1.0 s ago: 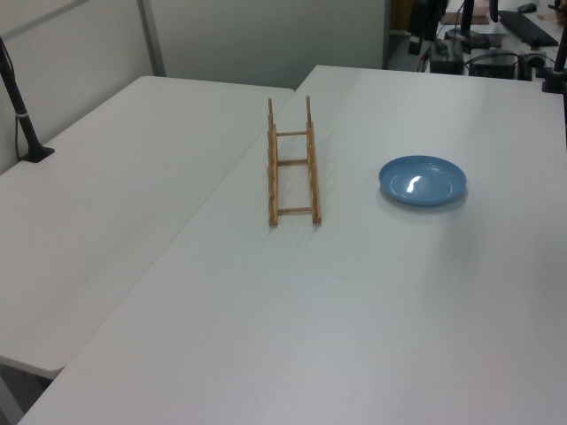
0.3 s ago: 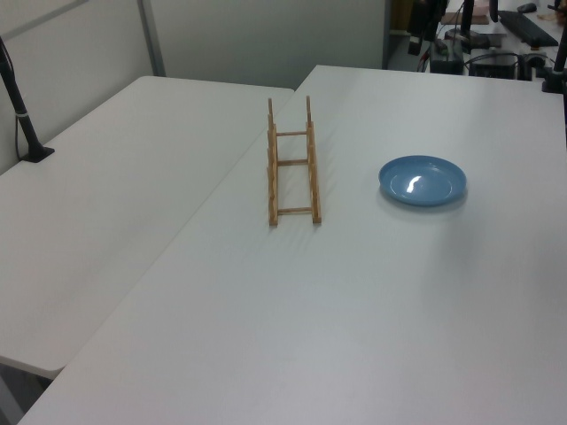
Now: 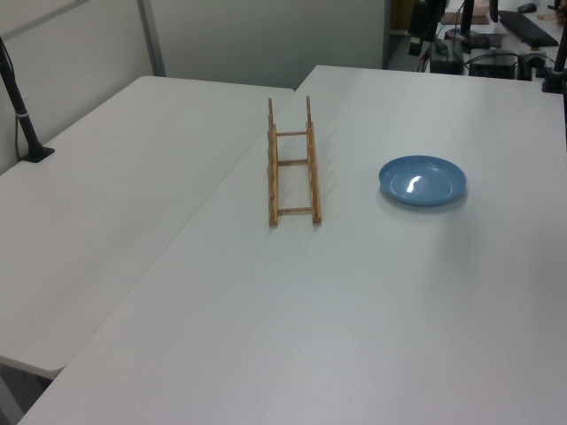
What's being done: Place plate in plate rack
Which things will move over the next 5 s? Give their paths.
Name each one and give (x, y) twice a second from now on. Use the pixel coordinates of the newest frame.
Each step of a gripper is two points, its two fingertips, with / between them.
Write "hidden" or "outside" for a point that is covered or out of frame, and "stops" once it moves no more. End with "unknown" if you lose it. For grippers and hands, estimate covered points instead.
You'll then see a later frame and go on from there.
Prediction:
blue plate: (423, 181) (423, 181) (423, 181) (423, 181) (422, 180) (420, 179) (396, 172) (382, 134) (363, 88) (326, 87) (299, 123)
gripper: (427, 43)/(414, 56) (441, 48)/(441, 67) (439, 75)/(439, 94) (423, 120)/(419, 141) (418, 146)/(411, 164) (416, 159)/(411, 168) (408, 151)/(407, 153) (400, 108)/(399, 109) (379, 47)/(378, 48) (348, 42)/(347, 44) (324, 89)/(322, 91)

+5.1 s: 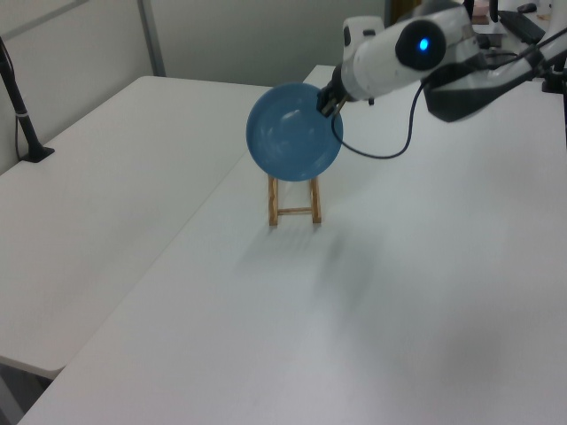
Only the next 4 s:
blue plate: (294, 132) (290, 152) (289, 163) (296, 170) stops
gripper: (322, 95)/(321, 97) (317, 116)/(316, 118) (316, 128)/(315, 130) (321, 129)/(311, 142) (330, 104)/(301, 131) (365, 84)/(327, 99) (429, 46)/(397, 59) (438, 34)/(428, 49) (438, 36)/(425, 47)

